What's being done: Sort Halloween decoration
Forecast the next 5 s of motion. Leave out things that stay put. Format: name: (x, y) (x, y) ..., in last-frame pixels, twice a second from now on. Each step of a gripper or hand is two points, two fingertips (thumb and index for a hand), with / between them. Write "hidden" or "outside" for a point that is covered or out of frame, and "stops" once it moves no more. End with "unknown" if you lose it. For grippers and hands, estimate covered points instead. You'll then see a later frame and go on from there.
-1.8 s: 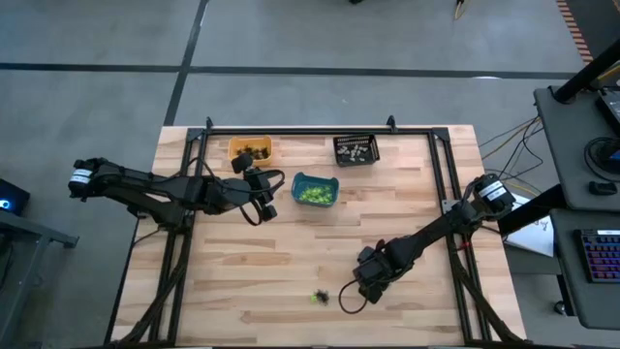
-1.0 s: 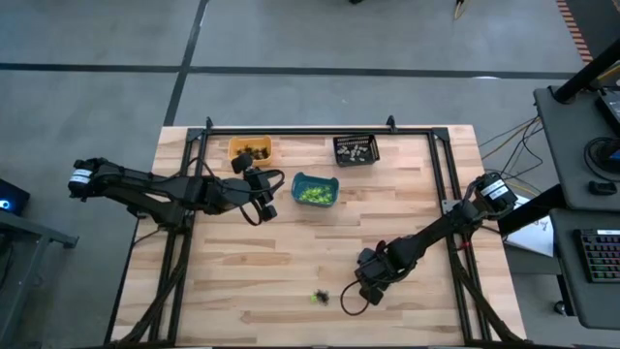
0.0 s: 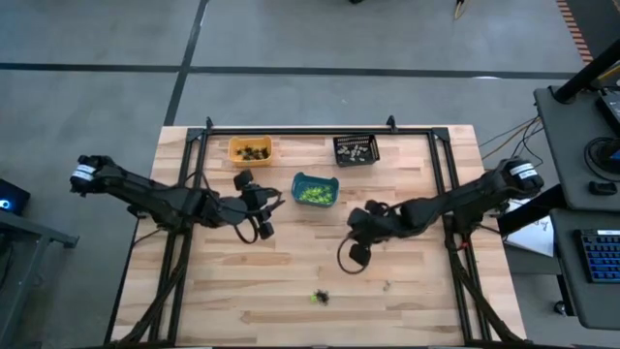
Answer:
robot's left gripper: (282, 193)/(284, 199) (283, 202)/(285, 207) (283, 202)/(285, 207) (283, 203)/(285, 208) (294, 224)/(296, 229) (301, 273)/(302, 278) (312, 293)/(313, 299) stops
robot's right gripper: (349, 236)/(349, 236) (336, 184)/(336, 184) (358, 145)/(358, 145) (356, 145)/(359, 143) (355, 176)/(357, 174) (358, 231)/(358, 227) (367, 268)/(366, 264) (364, 271)/(363, 267) stops

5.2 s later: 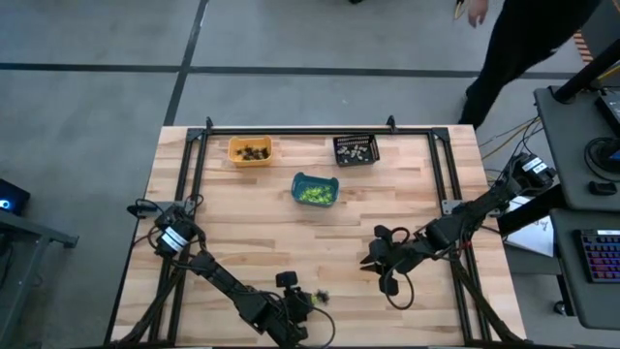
black toy spider: (320, 295) (320, 294) (316, 291) (313, 292) (313, 288) (314, 287) (314, 286) (315, 284) (312, 280) stops
human hand: (481, 23)/(475, 27) (497, 75)/(490, 80) (488, 70)/(481, 74) (479, 64)/(472, 68) (479, 65)/(472, 69) (480, 67)/(474, 71) (477, 63)/(471, 67) (475, 59)/(469, 63) (475, 60)/(469, 64) (477, 60)/(471, 65) (482, 63)/(475, 67)
robot's left gripper: (310, 295)/(312, 302) (310, 295)/(311, 301) (308, 295)/(309, 300) (305, 296)/(305, 301) (308, 288)/(309, 294) (308, 288)/(310, 294) (309, 288)/(310, 293) (309, 288)/(310, 293) (304, 292)/(306, 297) (299, 282)/(300, 288) (308, 243)/(308, 248)
robot's right gripper: (361, 269)/(361, 265) (361, 269)/(361, 265) (361, 269)/(361, 265) (361, 269)/(361, 265) (344, 280)/(343, 276) (326, 279)/(325, 275) (316, 287)/(315, 283) (312, 285)/(312, 281) (315, 281)/(315, 278) (346, 263)/(345, 259) (348, 239)/(348, 235)

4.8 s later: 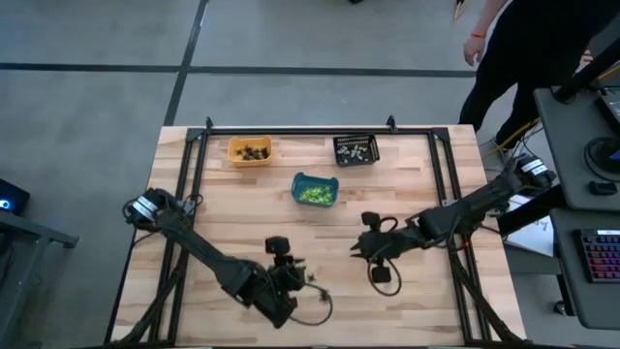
green toy spider: hidden hidden hidden (312, 180) (310, 179) (308, 180) (310, 193) stops
human hand: (479, 61)/(472, 66) (486, 66)/(480, 70) (533, 87)/(526, 90) outside outside outside outside outside outside outside outside
robot's left gripper: (304, 260)/(305, 265) (306, 216)/(306, 221) (309, 190)/(311, 195) (308, 184)/(310, 188) (306, 171)/(307, 176) (304, 176)/(306, 181) (305, 177)/(308, 185) (307, 201)/(308, 211) (303, 213)/(303, 224) stops
robot's right gripper: (351, 255)/(350, 251) (345, 214)/(345, 210) (349, 206)/(349, 202) (351, 208)/(351, 205) (344, 188)/(345, 184) (342, 200)/(343, 197) (343, 226)/(344, 224) (359, 260)/(361, 258) (381, 273)/(383, 271) (389, 285)/(395, 282) (386, 284)/(392, 280)

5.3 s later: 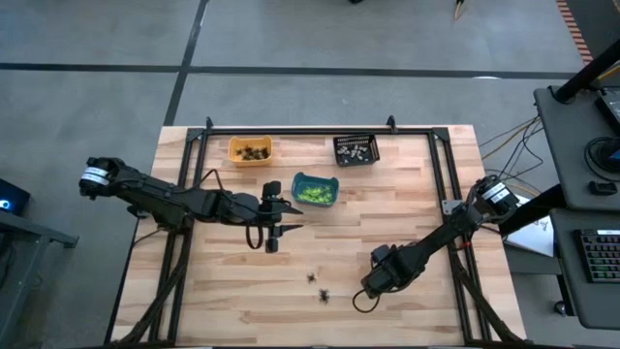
robot's left gripper: (303, 214)/(303, 225) (303, 214)/(303, 224) (304, 214)/(304, 224) (301, 209)/(301, 220) (286, 199)/(287, 209) (286, 199)/(287, 210) (287, 200)/(288, 211) (291, 205)/(292, 215) (295, 226)/(295, 235) (299, 256)/(297, 265) (310, 269)/(307, 278)
robot's right gripper: (387, 284)/(393, 280) (389, 280)/(390, 279) (376, 259)/(377, 259) (344, 229)/(344, 229) (322, 166)/(322, 165) (363, 132)/(364, 131) (365, 138)/(368, 137) (358, 141)/(362, 139) (348, 183)/(350, 179) (350, 245)/(352, 241) (355, 264)/(356, 260)

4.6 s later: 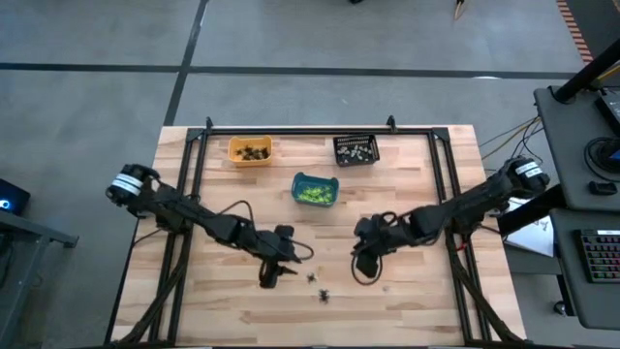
black toy spider: (311, 278) (311, 278) (311, 278) (311, 278) (311, 278) (312, 276) (304, 268) (297, 262) stops
robot's left gripper: (300, 263)/(297, 272) (311, 270)/(307, 279) (309, 271)/(305, 280) (311, 273)/(307, 281) (310, 274)/(308, 278) (309, 274)/(309, 274) (304, 257)/(304, 257) (295, 264)/(295, 265) (297, 255)/(295, 265) (298, 259)/(297, 264) (297, 260)/(297, 260)
robot's right gripper: (352, 252)/(353, 248) (355, 265)/(357, 261) (351, 267)/(352, 262) (350, 265)/(350, 260) stops

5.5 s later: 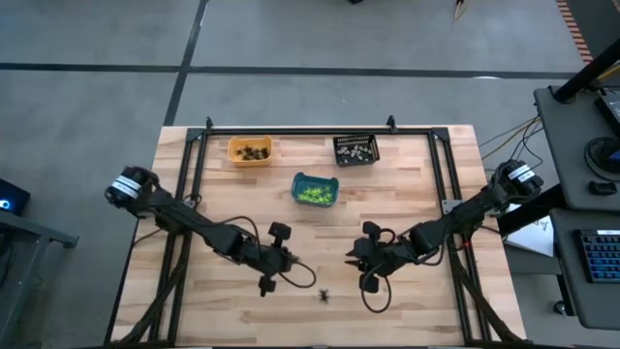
robot's right gripper: (346, 262)/(347, 257) (325, 251)/(327, 248) (313, 252)/(314, 249) (304, 255)/(307, 250) (294, 265)/(298, 258) (300, 266)/(301, 256) (303, 269)/(302, 259) stops

